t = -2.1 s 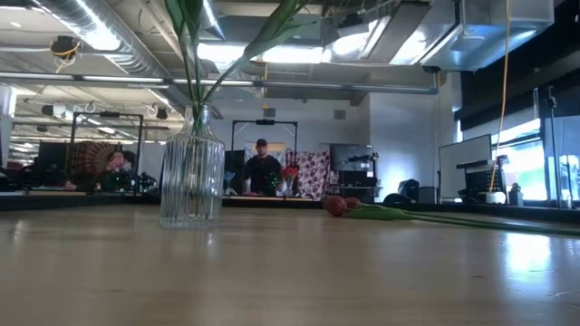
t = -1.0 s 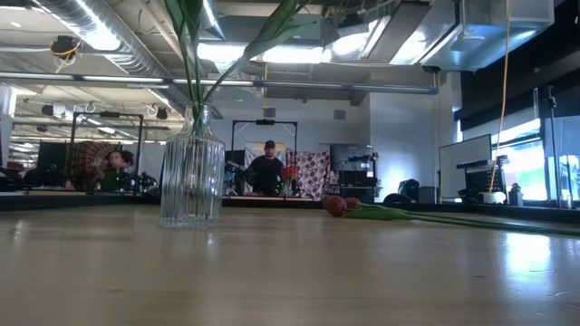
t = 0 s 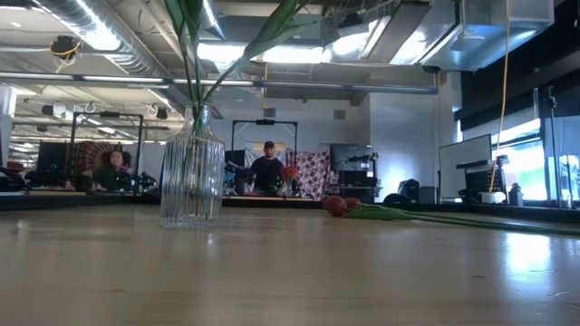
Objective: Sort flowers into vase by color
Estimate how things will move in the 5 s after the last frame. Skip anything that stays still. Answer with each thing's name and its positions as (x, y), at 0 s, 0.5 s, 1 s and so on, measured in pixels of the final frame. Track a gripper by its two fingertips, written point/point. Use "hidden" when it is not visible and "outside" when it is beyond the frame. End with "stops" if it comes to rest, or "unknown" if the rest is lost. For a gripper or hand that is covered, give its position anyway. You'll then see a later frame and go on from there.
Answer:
red tulip with green stem: (408, 216) (408, 216) (408, 216) (408, 216) (408, 216) (408, 216) (408, 216) (406, 216) (405, 216) (374, 143) (330, 63)
right gripper: outside outside outside outside (416, 63)/(428, 70) (397, 103)/(410, 109) (374, 153)/(388, 159) (368, 205)/(378, 202) (369, 217)/(374, 214) (338, 137)/(343, 136) (295, 43)/(301, 44)

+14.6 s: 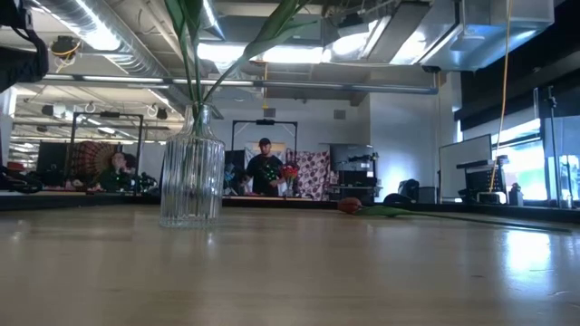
red tulip with green stem: (404, 212) (404, 212) (404, 212) (404, 212) (404, 212) (404, 212) (404, 212) (401, 207) (385, 184) (368, 161) (355, 143)
right gripper: outside outside outside outside outside outside (349, 173)/(366, 174) (345, 190)/(362, 191) (331, 168)/(344, 168) (317, 145)/(327, 146) (306, 127)/(313, 128)

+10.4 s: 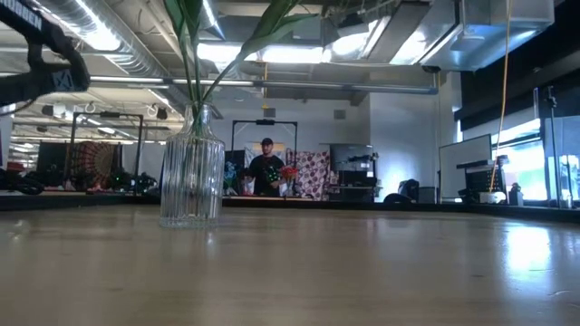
left gripper: outside outside outside outside outside outside outside outside (137, 42)/(139, 45) (131, 45)/(133, 48) (121, 50)/(123, 53)
right gripper: outside outside outside outside outside outside outside outside (434, 82)/(437, 81) (440, 83)/(443, 82) (449, 85)/(452, 83)

